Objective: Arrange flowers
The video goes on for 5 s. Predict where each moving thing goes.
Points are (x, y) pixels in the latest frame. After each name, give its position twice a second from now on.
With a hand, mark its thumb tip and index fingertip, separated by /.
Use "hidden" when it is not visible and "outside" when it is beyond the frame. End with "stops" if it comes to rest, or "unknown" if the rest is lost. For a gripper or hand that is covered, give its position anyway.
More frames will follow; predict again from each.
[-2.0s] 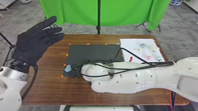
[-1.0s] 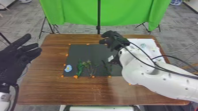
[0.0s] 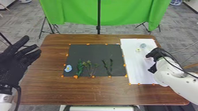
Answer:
pink flower head: hidden (149, 60) hidden hidden (83, 48) (80, 52) (76, 56) (76, 60) (77, 61) stops
left robot hand: (28, 38)/(36, 46) (29, 38)/(37, 46) (31, 37)/(39, 46) (33, 31)/(41, 40) (36, 20)/(45, 31) (40, 16)/(49, 28) (43, 17)/(51, 29) (44, 19)/(51, 30) (40, 21)/(48, 32) (33, 33)/(41, 43) (31, 40)/(39, 49)
right robot hand: (147, 57)/(153, 59) (147, 59)/(151, 62) (145, 56)/(148, 59) (125, 52)/(128, 54) (95, 48)/(97, 51) (80, 50)/(82, 53) (76, 55)/(78, 57) (77, 56)/(79, 58) (76, 54)/(80, 56) (84, 46)/(87, 42) (121, 47)/(126, 47)

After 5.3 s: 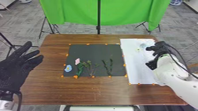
pale blue flower head: hidden (159, 58) (159, 58) hidden hidden hidden hidden hidden hidden hidden (87, 63)
left robot hand: (30, 43)/(39, 52) (30, 43)/(39, 51) (32, 40)/(41, 49) (32, 41)/(40, 49) (31, 42)/(40, 50) (32, 41)/(40, 49) (36, 32)/(45, 42) (39, 27)/(47, 37) (39, 26)/(48, 36) (41, 27)/(49, 37) (37, 32)/(45, 42)
right robot hand: (147, 49)/(154, 54) (155, 62)/(161, 63) (156, 59)/(160, 60) (154, 61)/(157, 63) (150, 60)/(153, 63) (135, 57)/(138, 60) (105, 57)/(108, 60) (87, 58)/(89, 61) (84, 61)/(86, 63) (83, 62)/(87, 63) (82, 50)/(86, 53)

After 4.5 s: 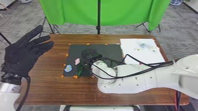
left robot hand: (41, 27)/(49, 37) (37, 32)/(45, 42) (37, 37)/(46, 46) (39, 40)/(47, 48) (40, 39)/(48, 48) (39, 40)/(48, 48) (39, 40)/(48, 48) (39, 40)/(47, 49) (40, 40)/(48, 48) (41, 39)/(48, 47) (40, 35)/(48, 44)
right robot hand: (83, 62)/(87, 63) (82, 50)/(86, 53) (116, 51)/(122, 53) (135, 52)/(142, 53) (132, 55)/(137, 55) (131, 54)/(135, 55) (131, 50)/(134, 53) (130, 51)/(135, 53) (130, 55)/(135, 56) (132, 56)/(135, 58) (121, 52)/(124, 54)

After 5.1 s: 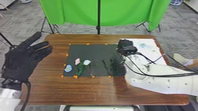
large cream flower head: (153, 49) (153, 49) (153, 49) (153, 49) (153, 49) (153, 49) (153, 49) hidden hidden hidden (149, 48)
left robot hand: (40, 34)/(48, 43) (44, 24)/(52, 34) (45, 25)/(53, 35) (47, 27)/(55, 37) (47, 30)/(55, 39) (45, 33)/(53, 43) (38, 41)/(46, 49) (31, 46)/(41, 54) (32, 46)/(41, 54) stops
right robot hand: (118, 51)/(121, 53) (92, 56)/(95, 59) (93, 61)/(96, 63) (92, 64)/(96, 65) (93, 63)/(97, 64) (95, 60)/(100, 62) (112, 50)/(118, 51) (138, 43)/(145, 46) (143, 47)/(148, 49) (148, 50)/(151, 52) (148, 50)/(150, 53)

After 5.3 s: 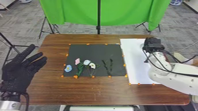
large cream flower head: (145, 46) (107, 47) (101, 53) (103, 57) (104, 57) stops
grey-blue flower head: (143, 46) (143, 46) (143, 46) (143, 46) (143, 46) (143, 46) (143, 46) (143, 46) (143, 48) (141, 52) (133, 49)
left robot hand: (33, 46)/(42, 54) (37, 39)/(46, 47) (38, 38)/(47, 46) (39, 37)/(47, 46) (39, 40)/(47, 48) (39, 41)/(47, 50) (39, 41)/(47, 49) (37, 42)/(46, 50) (37, 42)/(45, 51) (39, 42)/(47, 50) (40, 42)/(48, 50)
right robot hand: (144, 48)/(147, 51) (107, 46)/(109, 49) (100, 53)/(103, 55) (102, 56)/(105, 58) (102, 56)/(106, 57) (109, 45)/(114, 46) (135, 45)/(138, 43) (143, 50)/(145, 46) (145, 53)/(143, 49) (143, 53)/(144, 50) (135, 51)/(135, 48)

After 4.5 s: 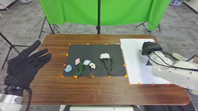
grey-blue flower head: (141, 52) (133, 49) (124, 52) (116, 57) (113, 59) (112, 59) (112, 60) stops
left robot hand: (39, 42)/(47, 50) (40, 42)/(48, 50) (40, 41)/(48, 49) (41, 41)/(49, 49) (41, 41)/(49, 49) (43, 41)/(51, 49) (44, 41)/(51, 50) (42, 44)/(49, 52) (40, 47)/(48, 54) (38, 46)/(47, 53) (38, 46)/(46, 53)
right robot hand: (143, 53)/(144, 50) (135, 51)/(135, 48) (127, 53)/(127, 50) (119, 58)/(119, 55) (116, 60)/(115, 56) (115, 60)/(115, 57) (116, 61)/(116, 56) (116, 52)/(120, 50) (124, 51)/(125, 54) (137, 41)/(135, 46) (143, 36)/(140, 42)

